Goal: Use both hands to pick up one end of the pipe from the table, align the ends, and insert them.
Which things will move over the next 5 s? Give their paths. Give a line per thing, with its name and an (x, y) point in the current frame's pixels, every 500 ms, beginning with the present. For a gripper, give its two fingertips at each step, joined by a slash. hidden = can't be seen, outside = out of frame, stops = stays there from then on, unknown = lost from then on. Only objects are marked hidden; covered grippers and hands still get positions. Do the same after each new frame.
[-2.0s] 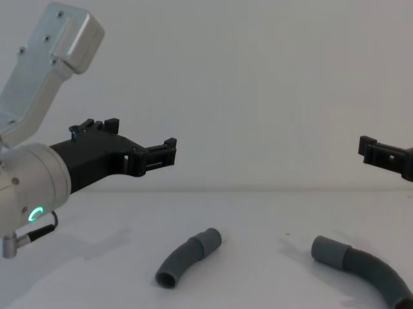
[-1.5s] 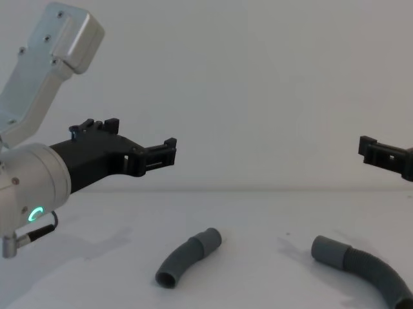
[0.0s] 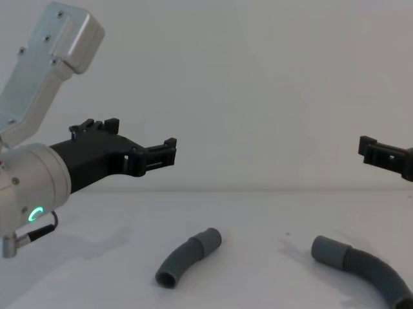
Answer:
robot's left gripper: (119, 123)/(172, 145) (127, 136)/(179, 159) (143, 169)/(192, 192) (150, 189)/(197, 216) (153, 200)/(199, 228) (159, 210)/(204, 238) (167, 213)/(211, 240) (171, 220)/(215, 246) (174, 224)/(217, 251) (179, 229)/(213, 250) (187, 234)/(203, 244)

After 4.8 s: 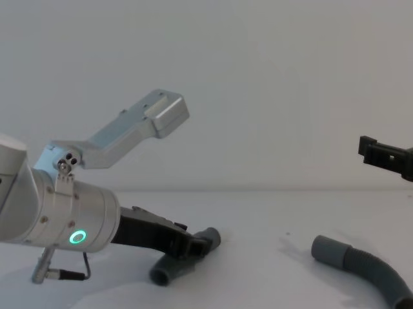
robot's left gripper: (184, 232)/(207, 247) (188, 235)/(202, 243) (185, 233)/(207, 246) (176, 227)/(216, 252) (176, 227)/(219, 254) (180, 229)/(223, 254) (182, 230)/(225, 256) (182, 232)/(224, 258) (188, 238)/(218, 256) (194, 242)/(209, 251) (194, 242)/(209, 252)

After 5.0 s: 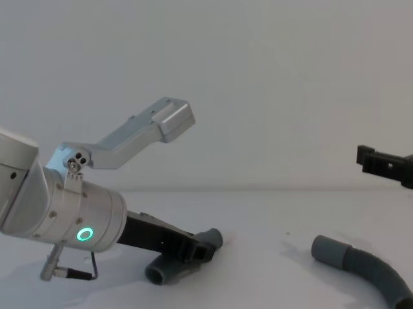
gray corrugated hose with socket: (367, 268) (367, 268) (367, 268) (367, 268) (367, 268) (367, 268) (366, 269) (365, 269) (364, 269) (362, 246) (359, 222)
robot's right gripper: (361, 147)/outside (357, 183)/outside (357, 223)/(411, 211) (350, 243)/(404, 232) (345, 257)/(399, 245) (341, 261)/(395, 251) (338, 266)/(393, 256) (337, 266)/(386, 257) (348, 263)/(371, 259) (357, 261)/(365, 260) (353, 236)/(361, 235)

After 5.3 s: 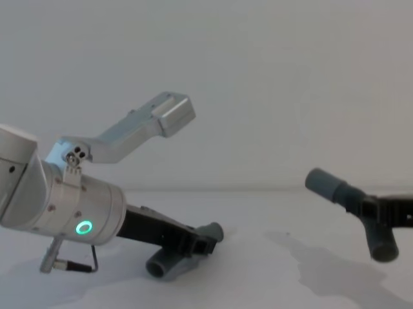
gray hose with white connector: (187, 247) (183, 212) (184, 191) (194, 190) (205, 195) (217, 200) (220, 204) (224, 209) (221, 213) (216, 217) (218, 220)
gray corrugated hose with socket: (358, 208) (359, 188) (368, 190) (377, 202) (385, 215) (394, 229) (390, 232) (386, 235) (384, 238) (382, 239) (378, 239)
robot's left gripper: (195, 238)/(210, 247) (194, 202)/(207, 212) (196, 182)/(207, 193) (214, 183)/(222, 196) (222, 189)/(229, 203) (233, 195)/(239, 210) (242, 202)/(247, 216) (245, 205)/(251, 219) (238, 211)/(242, 224) (232, 214)/(235, 228) (236, 216)/(239, 231)
robot's right gripper: (350, 202)/(358, 201) (350, 174)/(356, 173) (358, 181)/(363, 180) (373, 191)/(377, 188) (388, 209)/(390, 206) (393, 224)/(394, 220) (387, 230)/(388, 226) (382, 236)/(383, 232) (381, 233)/(382, 230) (381, 238)/(382, 235) (375, 235)/(376, 232)

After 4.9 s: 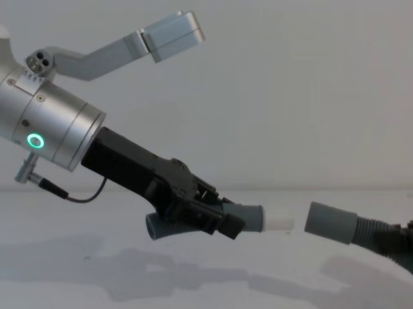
gray hose with white connector: (218, 220) (219, 223) (216, 226) (216, 227) (218, 228) (221, 230) (221, 231) (220, 232) (221, 232) (221, 233) (224, 238)
gray corrugated hose with socket: (379, 238) (372, 240) (367, 243) (363, 251) (360, 257) (357, 259) (356, 260) (357, 261) (359, 261) (359, 262) (361, 264)
robot's left gripper: (235, 216)/(238, 230) (237, 220)/(240, 234) (233, 223)/(236, 237) (232, 224)/(236, 238) (234, 225)/(238, 239) (238, 227)/(241, 241) (238, 228)/(242, 242) (236, 229)/(240, 243) (237, 229)/(241, 243) (239, 230)/(242, 244) (243, 234)/(246, 249)
robot's right gripper: (376, 236)/(377, 232) (368, 236)/(370, 233) (364, 240)/(365, 237) (359, 246)/(360, 243) (356, 253)/(358, 250) (352, 255)/(354, 252) (349, 255)/(351, 252) (352, 257)/(353, 254) stops

